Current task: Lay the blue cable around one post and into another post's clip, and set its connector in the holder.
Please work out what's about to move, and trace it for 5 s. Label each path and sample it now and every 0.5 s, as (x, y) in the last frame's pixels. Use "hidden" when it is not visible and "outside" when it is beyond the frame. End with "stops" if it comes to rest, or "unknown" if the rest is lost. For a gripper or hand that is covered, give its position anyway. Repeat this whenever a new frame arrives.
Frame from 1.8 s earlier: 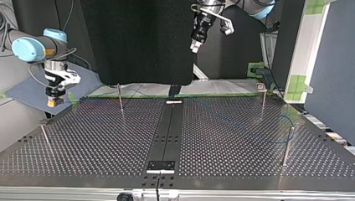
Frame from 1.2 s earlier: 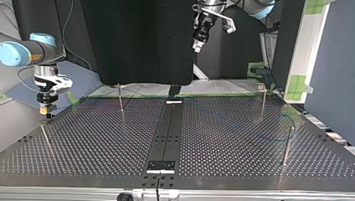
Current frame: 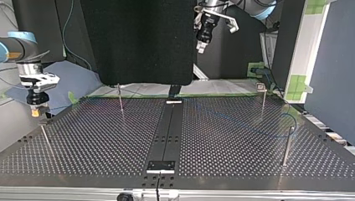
grey cable connector: (43, 110) (44, 113) (43, 115) (47, 115) stops
robot's right gripper: (41, 111) (41, 114) (40, 115) (45, 116) (45, 117) stops

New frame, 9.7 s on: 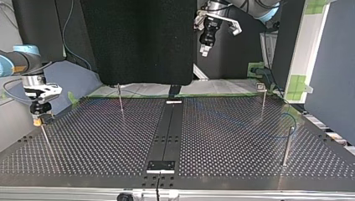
robot's left gripper: (203, 53) (203, 53) (203, 53) (203, 53) (203, 53) (203, 53) (202, 53) (202, 53) (206, 57) (212, 60) (212, 60)
robot's right gripper: (43, 119) (42, 119) (41, 119) (39, 119) (35, 117) (32, 109) (24, 106) (40, 101) (70, 99) (98, 94) (117, 88)

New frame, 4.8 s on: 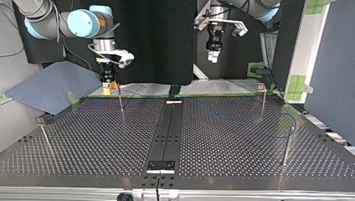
robot's left gripper: (212, 60) (216, 61) (217, 61) (218, 62) stops
robot's right gripper: (111, 89) (131, 82) (137, 80) (148, 74) (159, 67) stops

